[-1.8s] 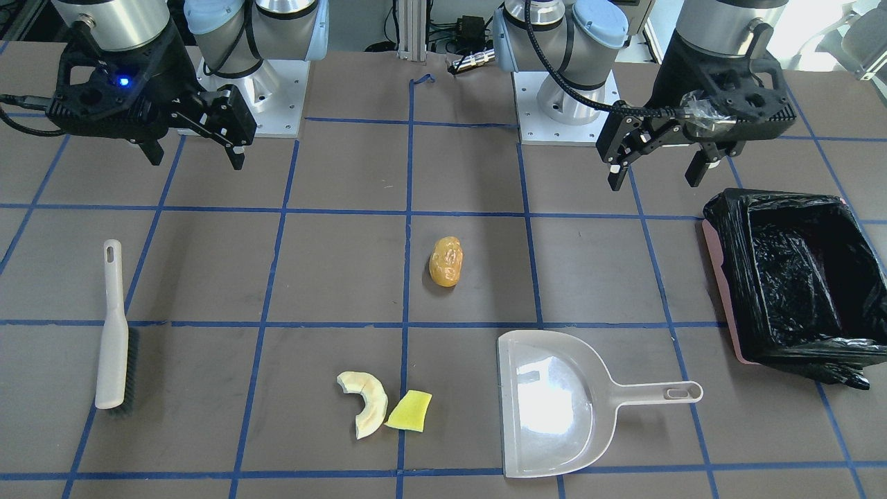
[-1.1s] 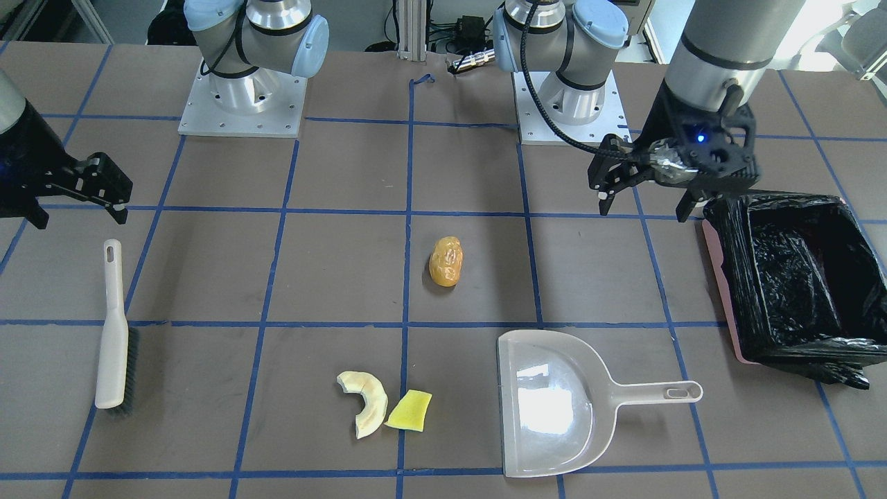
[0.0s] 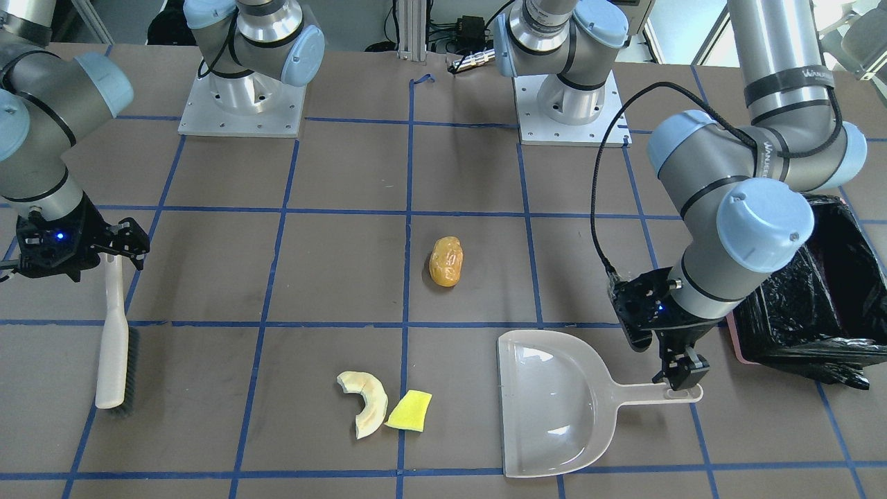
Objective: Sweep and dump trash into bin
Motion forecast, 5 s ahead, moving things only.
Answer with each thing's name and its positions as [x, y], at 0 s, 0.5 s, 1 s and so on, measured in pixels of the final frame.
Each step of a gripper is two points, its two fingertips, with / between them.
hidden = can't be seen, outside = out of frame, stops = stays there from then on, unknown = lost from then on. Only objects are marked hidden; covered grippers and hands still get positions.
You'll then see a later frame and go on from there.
white hand brush: [114, 340] [114, 340] [114, 340] [114, 340] [114, 340] [115, 340] [162, 339] [223, 338] [284, 337] [318, 345] [351, 353]
robot's left gripper: [656, 376]/[631, 322] [663, 408]/[650, 354] [658, 412]/[646, 358] [655, 416]/[643, 364] [652, 412]/[644, 377] [650, 406]/[645, 387] stops
robot's right gripper: [138, 267]/[79, 277] [134, 272]/[78, 282] [133, 272]/[92, 280] [128, 274]/[101, 279] [119, 277]/[103, 280] [127, 261]/[110, 263] [213, 251]/[196, 252] [287, 255]/[271, 255] [308, 264]/[292, 263] [337, 275]/[323, 274] [372, 283]/[358, 282]

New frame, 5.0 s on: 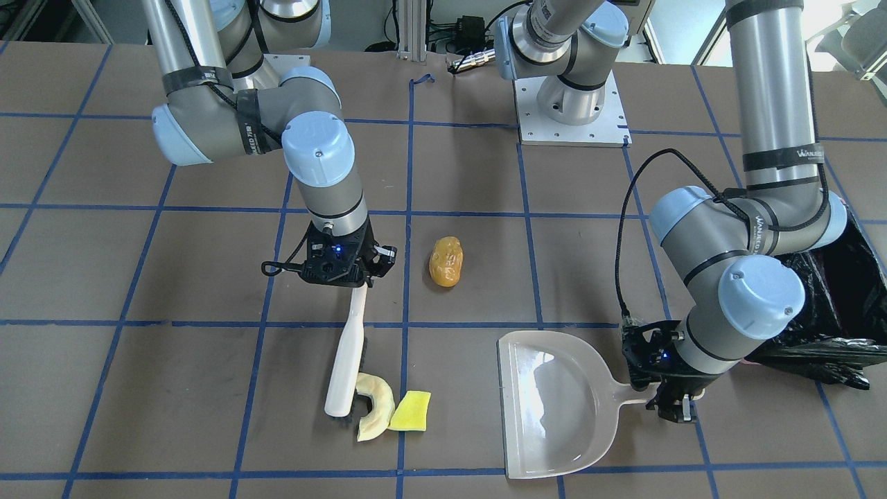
white hand brush: [348, 352] [385, 357] [424, 360] [469, 358] [514, 356] [537, 351] [520, 369] [476, 414] [450, 441] [470, 426] [472, 406]
pale curved melon slice: [374, 403] [402, 413] [433, 419] [469, 422] [506, 425] [522, 426] stops
yellow sponge piece: [410, 410] [433, 425] [454, 438] [471, 450] [489, 462] [496, 467] [496, 467] [496, 466] [500, 464] [512, 458] [518, 454]
robot's right gripper: [369, 283]/[355, 281] [409, 285]/[395, 284] [443, 289]/[429, 287] [487, 293]/[473, 292] [532, 286]/[517, 285] [560, 274]/[546, 273] [525, 272]/[509, 272] [466, 318]/[450, 320] [440, 357]/[424, 358] [470, 349]/[455, 350] [495, 325]/[480, 325]

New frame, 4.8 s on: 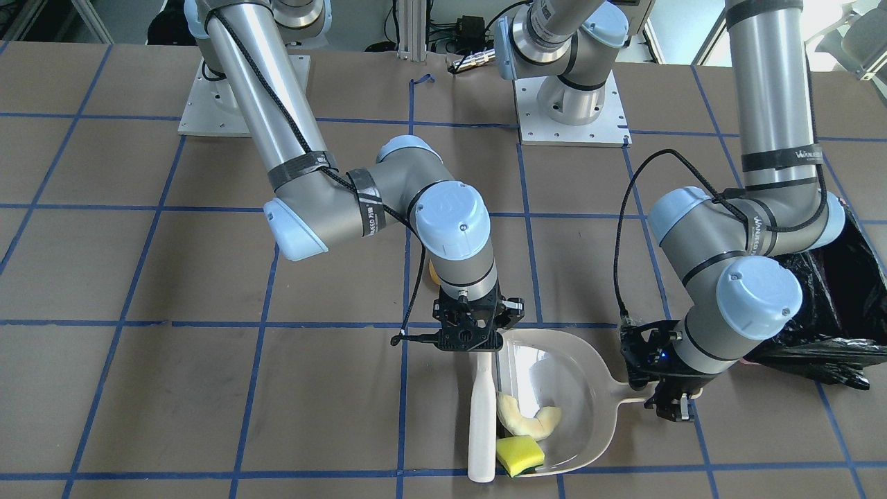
white hand brush: [482, 417] [453, 385] [419, 348] [387, 314] [385, 304] [386, 293] [398, 279] [410, 264] [422, 255] [437, 254] [455, 254]
white plastic dustpan: [565, 402] [565, 402] [564, 402] [560, 396] [563, 375] [561, 346] [550, 302] [539, 258] [538, 253] [540, 257] [542, 261]
pale curved melon slice: [527, 421] [528, 422] [526, 422] [523, 416] [526, 395] [525, 367] [515, 321] [505, 275] [504, 270] [509, 275] [518, 280]
yellow sponge piece: [520, 455] [516, 452] [511, 450] [508, 444] [512, 423] [511, 393] [500, 343] [490, 294] [489, 288] [494, 292] [501, 296]
orange-brown potato: [445, 261] hidden hidden [445, 261] [445, 261] [445, 261] [445, 261] [445, 261] [451, 261] [464, 261] [489, 261]
robot's left gripper: [649, 405]/[645, 386] [650, 405]/[645, 386] [650, 405]/[646, 386] [642, 405]/[638, 386] [644, 396]/[638, 377] [641, 348]/[636, 330] [622, 295]/[619, 280] [609, 264]/[607, 250] [607, 264]/[605, 249] [611, 270]/[609, 255] [611, 272]/[609, 257]
robot's right gripper: [491, 333]/[476, 333] [482, 304]/[466, 304] [421, 261]/[405, 261] [399, 237]/[383, 236] [400, 234]/[385, 233] [399, 221]/[384, 220] [405, 214]/[390, 212] [425, 202]/[412, 200] [441, 196]/[428, 193] [462, 200]/[449, 198] [475, 197]/[462, 195]

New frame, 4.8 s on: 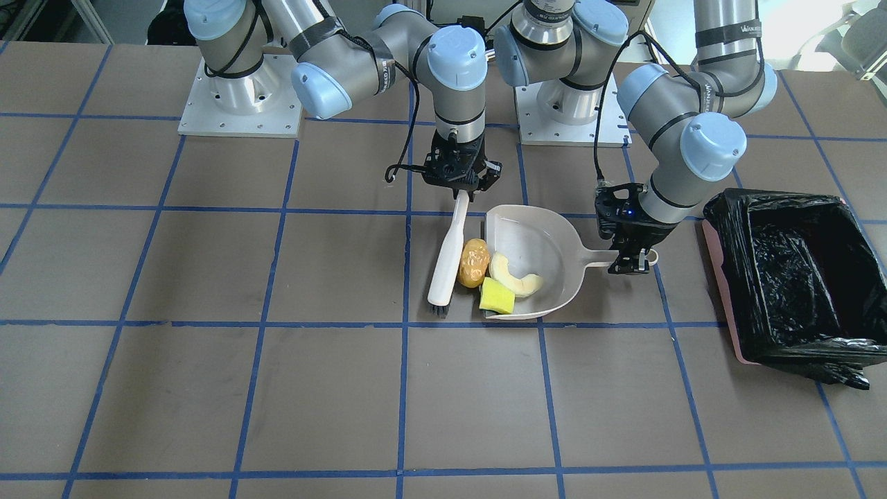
white hand brush: [448, 255] [469, 253] [485, 253] [447, 275] [408, 298] [294, 338] [128, 389] [86, 380] [90, 372] [101, 365] [103, 361]
white plastic dustpan: [542, 261] [543, 263] [546, 265] [562, 268] [578, 271] [636, 263] [721, 249] [802, 228] [846, 225] [884, 226] [886, 270]
pale curved melon slice: [513, 279] [526, 283] [540, 287] [558, 290] [576, 293] [635, 285] [722, 270] [803, 250] [801, 265] [783, 286] [779, 310]
yellow sponge piece: [498, 295] [507, 297] [517, 298] [536, 303] [555, 308] [615, 302] [704, 288] [784, 269] [802, 285] [809, 308] [815, 317]
orange-brown potato: [474, 262] [516, 261] [557, 259] [575, 261] [593, 263] [652, 254] [739, 238] [820, 217] [800, 233] [760, 256] [757, 252]
robot's left gripper: [611, 271]/[609, 257] [611, 274]/[609, 259] [613, 275]/[610, 261] [613, 277]/[610, 262] [637, 281]/[633, 265] [723, 272]/[718, 255] [814, 252]/[806, 235] outside outside outside outside
robot's right gripper: [470, 198]/[458, 196] [489, 194]/[476, 192] [515, 194]/[503, 192] [513, 196]/[500, 194] [458, 218]/[443, 216] [335, 271]/[319, 269] [162, 303]/[145, 303] [110, 296]/[94, 296] [127, 294]/[112, 294] [128, 294]/[110, 294] [127, 296]/[92, 296]

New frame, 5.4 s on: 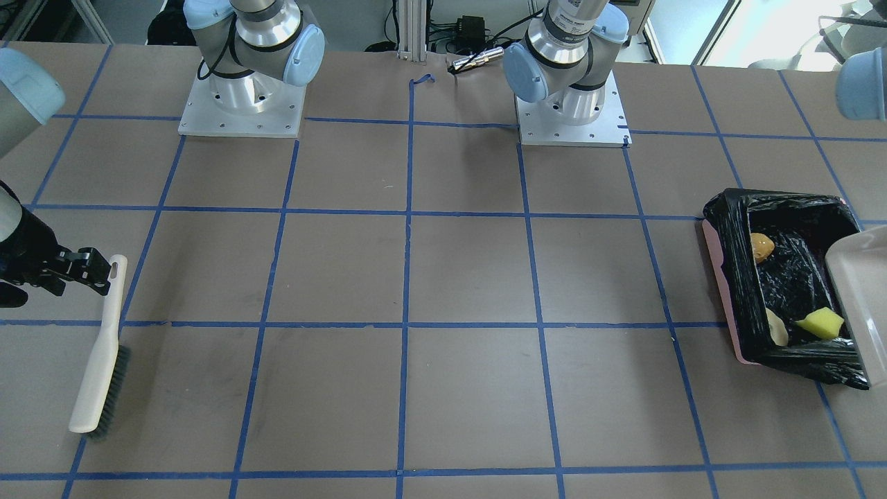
white plastic dustpan: [886, 306] [791, 365] [693, 388] [594, 407] [580, 405] [570, 402] stops
robot's left gripper: outside outside [766, 416]/[758, 395] [681, 423]/[677, 403] [663, 420]/[660, 400] [655, 418]/[652, 397] [649, 419]/[639, 363] [635, 314]/[616, 257] [630, 212]/[591, 167] [639, 178]/[582, 151] [624, 186]/[562, 176]
robot's right gripper: [106, 291]/[64, 291] [135, 267]/[86, 265] [200, 233]/[145, 228] [228, 193]/[169, 188] [235, 176]/[170, 170] [250, 171]/[178, 164] [264, 171]/[191, 165] stops

